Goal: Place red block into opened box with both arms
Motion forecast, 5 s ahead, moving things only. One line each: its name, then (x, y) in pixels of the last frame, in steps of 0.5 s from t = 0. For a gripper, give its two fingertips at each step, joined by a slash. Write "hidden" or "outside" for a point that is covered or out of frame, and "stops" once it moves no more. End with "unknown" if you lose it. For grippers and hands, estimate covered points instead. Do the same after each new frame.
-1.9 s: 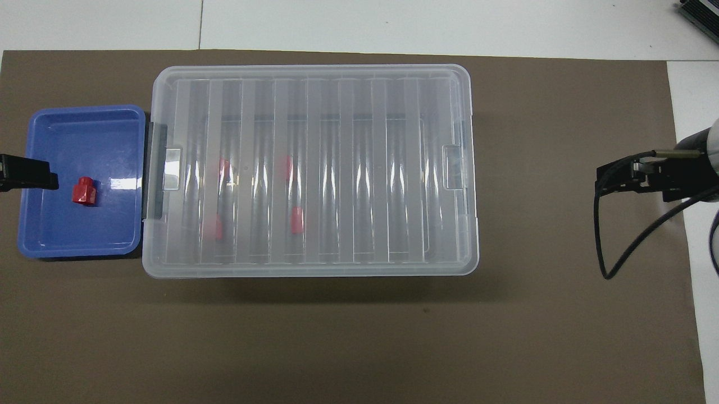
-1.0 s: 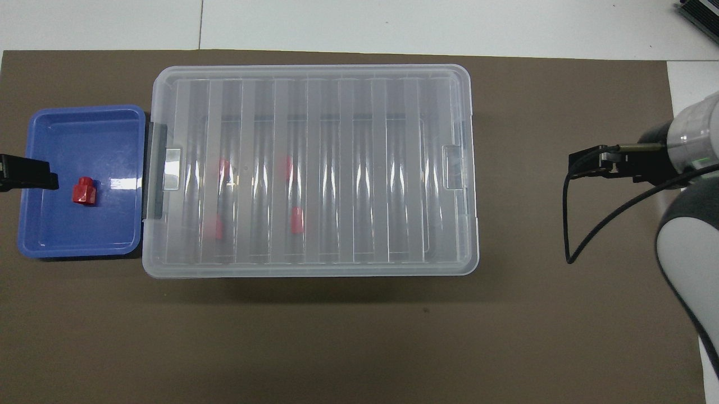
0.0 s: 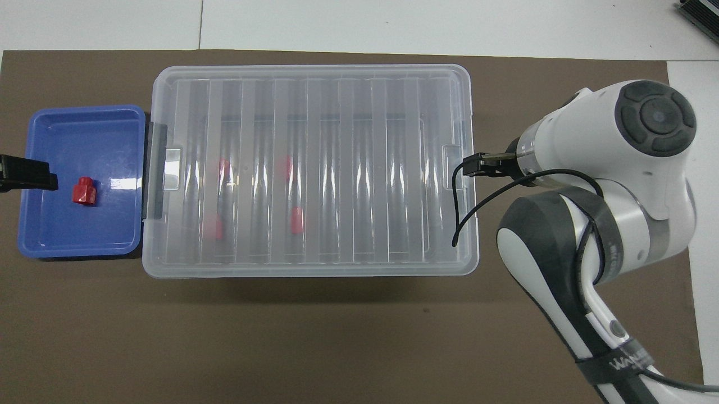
red block: (84, 191) (84, 191) (84, 191) (84, 191) (84, 191) (84, 191) (78, 195) (15, 182) (145, 177) (226, 187) (240, 204)
clear ribbed plastic lid: (311, 171) (311, 171) (315, 171) (351, 170) (388, 169) (419, 169) (428, 169) (434, 171) stops
robot's left gripper: (48, 181)/outside (6, 182)/outside (37, 173)/outside (69, 174)/(22, 176) (99, 186)/(58, 186) (95, 190)/(69, 189) (88, 194)/(72, 194) (31, 176)/(11, 181) (169, 142)/(152, 152) (246, 181)/(232, 189) (246, 193)/(232, 201)
robot's right gripper: (523, 172)/(474, 172) (510, 184)/(462, 185) (518, 190)/(471, 190) (554, 182)/(508, 187) (585, 177)/(541, 188) (611, 175)/(569, 191) (620, 176)/(578, 193) (626, 176)/(584, 193) (632, 179)/(587, 191) (599, 190)/(548, 192) (610, 179)/(554, 178)

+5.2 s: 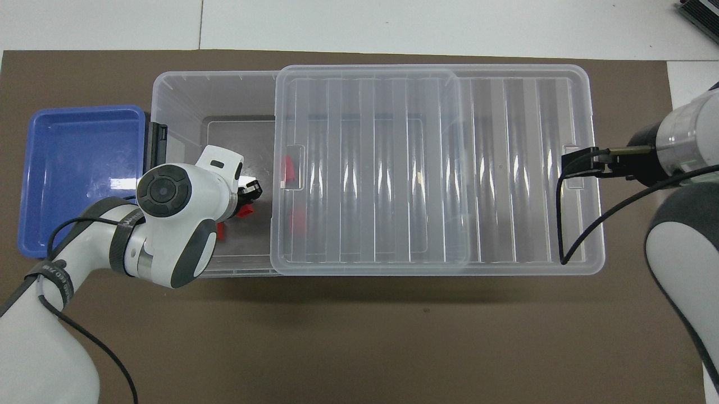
clear ribbed plastic lid: (434, 171) (434, 171) (434, 171) (434, 171) (434, 171) (434, 171) (423, 171) (392, 171) (358, 171) (337, 171) (325, 171)
robot's left gripper: (247, 197)/(234, 204) (247, 197)/(233, 203) (252, 192)/(221, 207) (227, 176)/(195, 191) (99, 177)/(55, 186) (14, 190)/outside (24, 183)/outside (57, 205)/outside stops
robot's right gripper: (626, 173)/(567, 172) (644, 182)/(583, 180) (651, 183)/(590, 180) (637, 174)/(604, 171) (624, 165)/(624, 165) (624, 167)/(624, 167) (596, 164)/(595, 164) (552, 166)/(552, 166) (522, 173)/(522, 173) (501, 178)/(500, 178) (490, 180)/(489, 180)

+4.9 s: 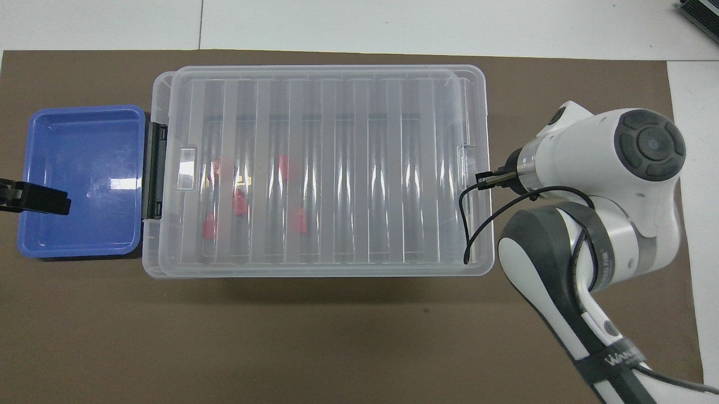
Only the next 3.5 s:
robot's right gripper: (493, 180)/(492, 180) (485, 182)/(485, 182) (513, 181)/(513, 181) (596, 185)/(567, 183) (690, 174)/(624, 168) (680, 188)/(616, 181) (672, 186)/(609, 180) (670, 185)/(608, 185)

